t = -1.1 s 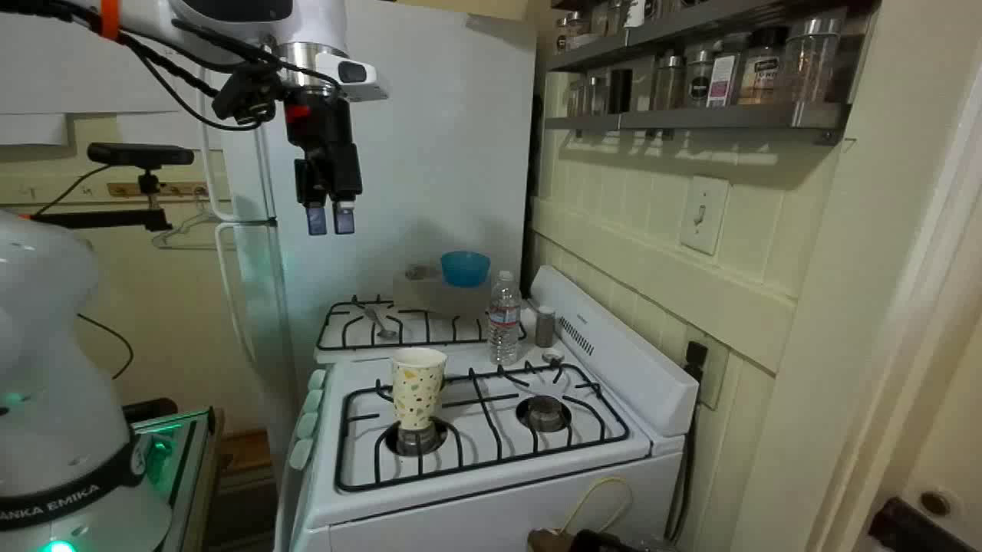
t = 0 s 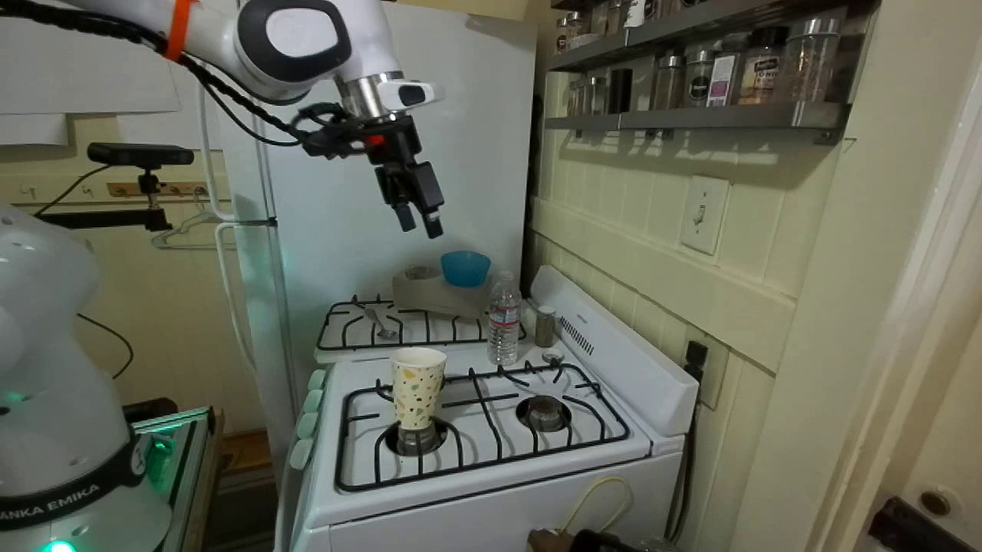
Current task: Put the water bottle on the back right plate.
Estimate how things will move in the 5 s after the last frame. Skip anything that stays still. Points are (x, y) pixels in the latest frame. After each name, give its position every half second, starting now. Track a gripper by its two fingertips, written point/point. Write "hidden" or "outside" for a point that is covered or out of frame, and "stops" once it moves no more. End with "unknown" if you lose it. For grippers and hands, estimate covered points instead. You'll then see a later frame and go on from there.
clear plastic water bottle: (503, 322) (503, 322) (503, 322) (503, 322) (503, 322) (503, 322) (503, 322) (503, 322) (506, 316) (526, 288) (537, 327)
gripper: (438, 238)/(412, 232) (496, 257)/(471, 243) (505, 267)/(480, 253) (510, 276)/(487, 258) (515, 277)/(496, 264) (508, 277)/(492, 266) (511, 282)/(496, 271) (514, 283)/(505, 276) (513, 278)/(506, 273) (532, 231)/(524, 228) (538, 271)/(534, 265)

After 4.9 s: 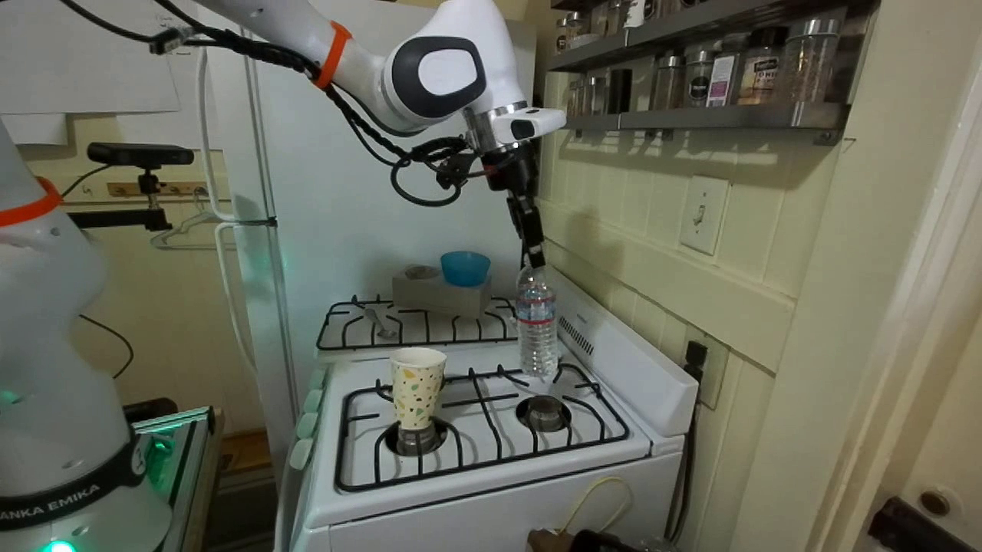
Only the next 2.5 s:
clear plastic water bottle: (537, 325) (539, 340) (540, 349) (542, 353) stops
gripper: (539, 265)/(535, 260) (540, 288)/(537, 280) (541, 301)/(538, 292) (541, 305)/(538, 296) (543, 315)/(540, 306) (550, 313)/(545, 297)

